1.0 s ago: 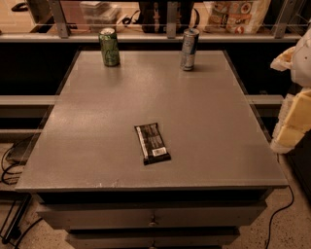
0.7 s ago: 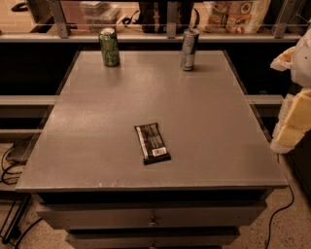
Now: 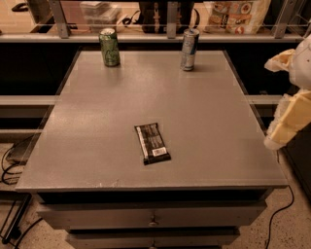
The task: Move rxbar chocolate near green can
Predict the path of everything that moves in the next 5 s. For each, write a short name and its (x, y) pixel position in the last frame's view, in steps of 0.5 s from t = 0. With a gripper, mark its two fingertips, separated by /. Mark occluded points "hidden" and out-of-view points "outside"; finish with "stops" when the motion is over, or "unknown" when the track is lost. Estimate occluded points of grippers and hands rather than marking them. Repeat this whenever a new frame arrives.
black rxbar chocolate bar: (153, 143) (153, 143) (153, 143) (153, 143) (153, 143) (153, 143) (153, 143) (153, 143) (153, 143) (153, 137) (154, 131)
robot gripper: (270, 144)/(267, 66) (235, 142)/(233, 70) (199, 141)/(198, 75) (190, 145)/(186, 81) (181, 148)/(173, 86) (173, 154)/(162, 94) (166, 162)/(153, 105) (160, 168)/(147, 114) (154, 168)/(144, 119) (152, 158)/(144, 116) (149, 147)/(144, 114)

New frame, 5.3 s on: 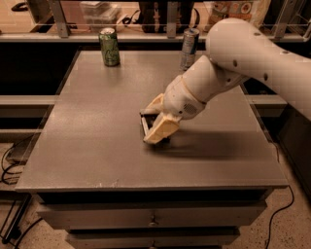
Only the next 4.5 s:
black rxbar chocolate bar: (155, 127) (160, 99) (163, 72) (158, 74) (146, 72) (132, 69) (123, 66) (124, 64) (126, 65) (127, 67)
robot gripper: (148, 140)/(144, 112) (151, 109)/(152, 83) (154, 79)/(160, 56) (148, 81)/(155, 58) (136, 78)/(143, 57) (121, 73)/(131, 54) (112, 68)/(124, 53) (113, 64)/(125, 52) (112, 63)/(126, 52) (110, 62)/(129, 52)

